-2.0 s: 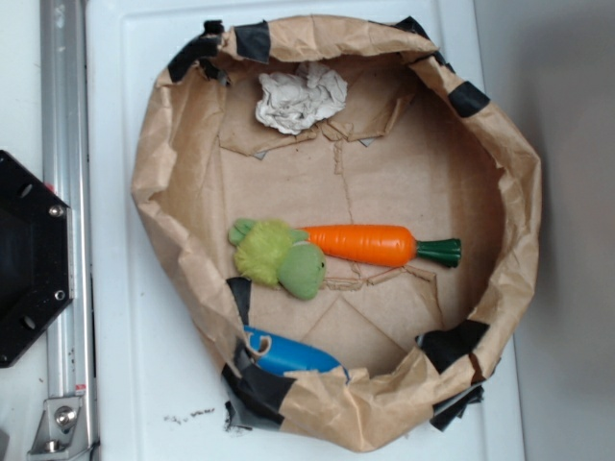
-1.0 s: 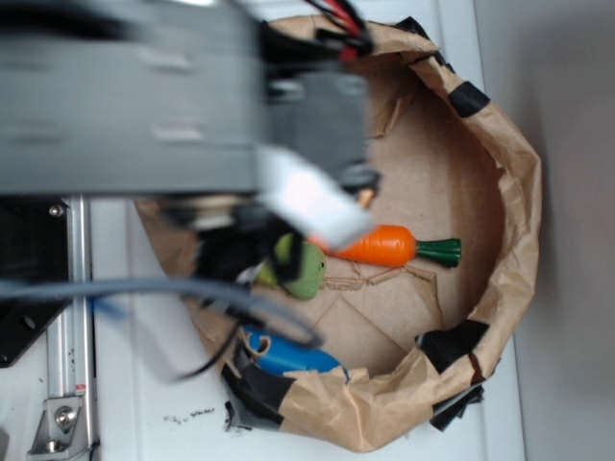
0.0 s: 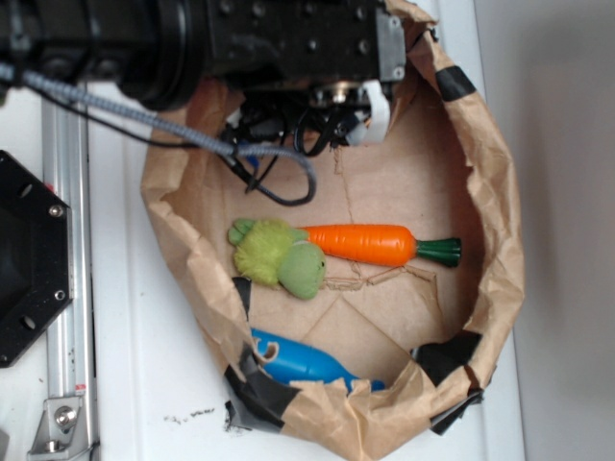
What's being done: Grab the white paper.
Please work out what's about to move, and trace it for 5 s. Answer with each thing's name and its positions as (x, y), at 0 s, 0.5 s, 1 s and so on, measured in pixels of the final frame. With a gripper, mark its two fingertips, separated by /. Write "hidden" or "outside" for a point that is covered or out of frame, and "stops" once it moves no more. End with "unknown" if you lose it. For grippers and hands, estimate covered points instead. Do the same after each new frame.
robot's right gripper: (334, 45)/(270, 111) (332, 20)/(270, 83) (313, 70)/(285, 101) (307, 136)/(289, 152) (301, 140)/(277, 162) (308, 84)/(251, 144) (333, 63)/(271, 126) (350, 78)/(290, 138) (352, 81)/(305, 137) (341, 96)/(320, 122) (338, 94)/(325, 114)

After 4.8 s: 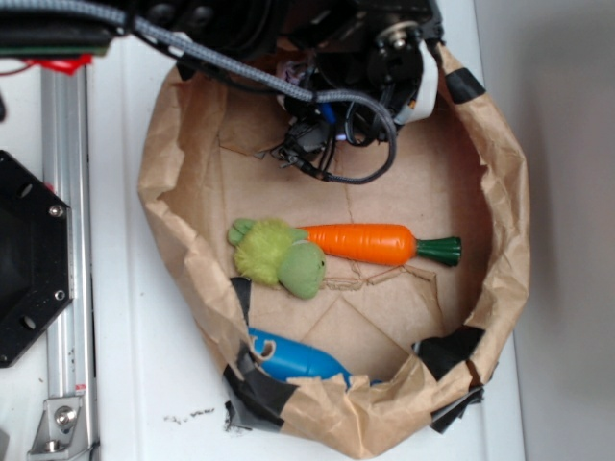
robot's right gripper: (340, 97)/(326, 116) (325, 87)/(317, 114) (310, 119)/(317, 159) (321, 93)/(346, 186) (315, 72)/(352, 206) (354, 60)/(353, 189) (347, 110)/(288, 189) (335, 119)/(271, 186) (340, 102)/(276, 170) (353, 58)/(296, 128) (350, 47)/(297, 117)

